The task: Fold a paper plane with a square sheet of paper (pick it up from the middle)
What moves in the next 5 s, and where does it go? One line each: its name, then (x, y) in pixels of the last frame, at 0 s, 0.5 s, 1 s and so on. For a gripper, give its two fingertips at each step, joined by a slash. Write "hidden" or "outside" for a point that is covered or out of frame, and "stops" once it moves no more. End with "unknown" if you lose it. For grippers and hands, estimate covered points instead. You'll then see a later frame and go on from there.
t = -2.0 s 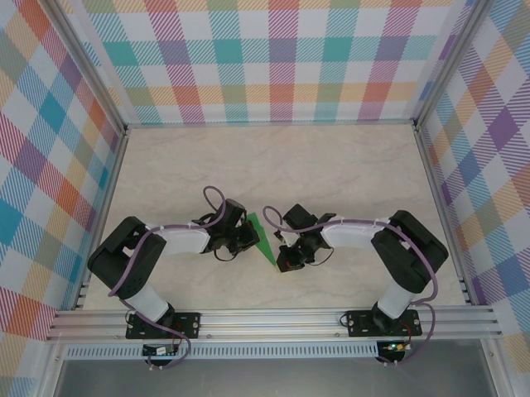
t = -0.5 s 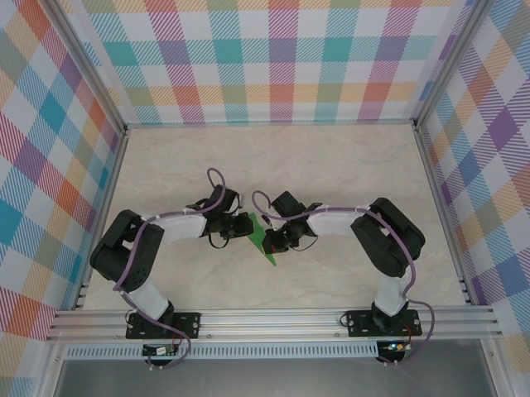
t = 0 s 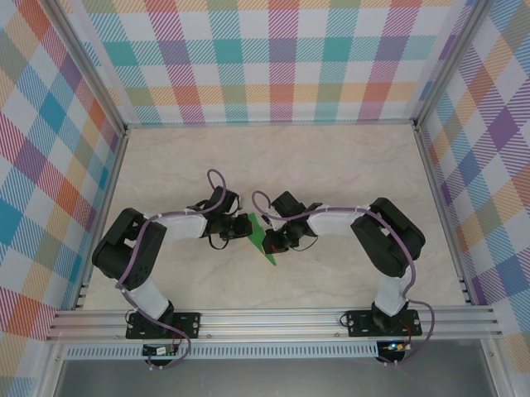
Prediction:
robot's left gripper: (248, 231)/(250, 231) (248, 231)/(249, 230) (244, 225)/(244, 225) (229, 214)/(229, 214) (238, 218)/(238, 218) (257, 237)/(257, 237) (248, 230)/(248, 230) (235, 216)/(235, 216) (242, 206)/(242, 206) (255, 236)/(255, 236) (254, 236)/(254, 236)

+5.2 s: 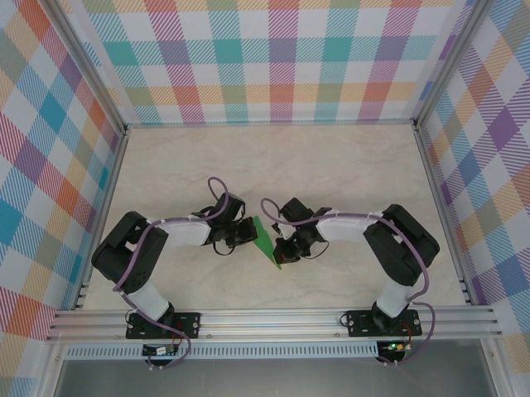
green paper plane: (260, 237) (260, 234) (260, 233) (260, 234) (261, 234) (266, 234) (271, 234) (277, 234) (272, 235) stops
robot's left gripper: (254, 236)/(254, 236) (250, 231)/(254, 229) (240, 222)/(263, 217) (245, 229)/(268, 225) (249, 233)/(259, 230) (254, 229)/(254, 229) (270, 211)/(270, 211) (265, 231)/(265, 231) (256, 236)/(256, 236) stops
robot's right gripper: (277, 263)/(277, 263) (285, 263)/(291, 262) (294, 232)/(322, 235) (306, 227)/(334, 232) (307, 229)/(335, 235) (307, 230)/(334, 236) (294, 218)/(316, 224) (283, 229)/(297, 231) (274, 239)/(286, 238) (266, 240)/(288, 239) (264, 246)/(286, 244)

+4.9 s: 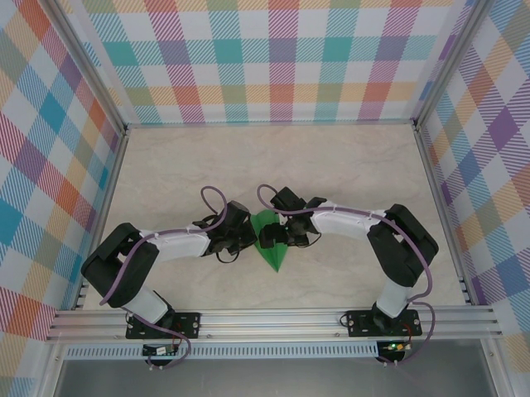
green paper plane: (271, 235) (269, 236) (269, 237) (272, 239) (276, 236) (278, 235) (274, 221) (272, 195) (274, 184) stops
robot's left gripper: (253, 238)/(253, 238) (253, 238)/(253, 238) (255, 239)/(255, 239) (257, 238)/(257, 238) (230, 231)/(249, 221) (201, 239)/(229, 225) (195, 240)/(222, 226) (185, 243)/(213, 228) (183, 246)/(211, 231) (183, 246)/(211, 232) (168, 214)/(198, 200)
robot's right gripper: (265, 245)/(288, 243) (265, 249)/(281, 249) (263, 248)/(278, 247) (270, 250)/(277, 249) (281, 241)/(282, 241) (280, 244)/(285, 243) (280, 239)/(281, 239) (275, 198)/(276, 198) (276, 192)/(280, 192) (275, 192)/(282, 192) (274, 151)/(304, 154)

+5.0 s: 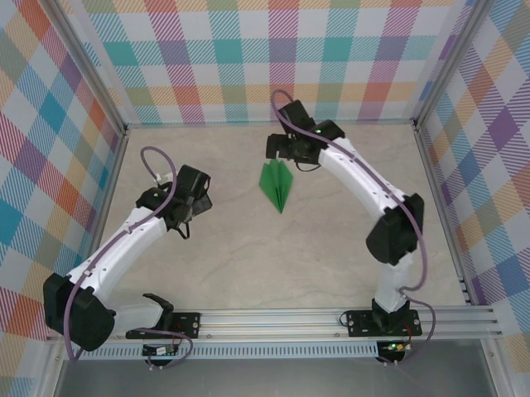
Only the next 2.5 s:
robot's left gripper: (167, 213)/(197, 200) (135, 207)/(165, 194) (148, 213)/(177, 204) (166, 201)/(194, 198) (170, 197)/(197, 195) (171, 197)/(198, 195)
robot's right gripper: (275, 150)/(305, 154) (355, 178)/(387, 185) (356, 198)/(386, 202) (351, 189)/(379, 189) (348, 190)/(375, 189) (347, 190)/(375, 189)

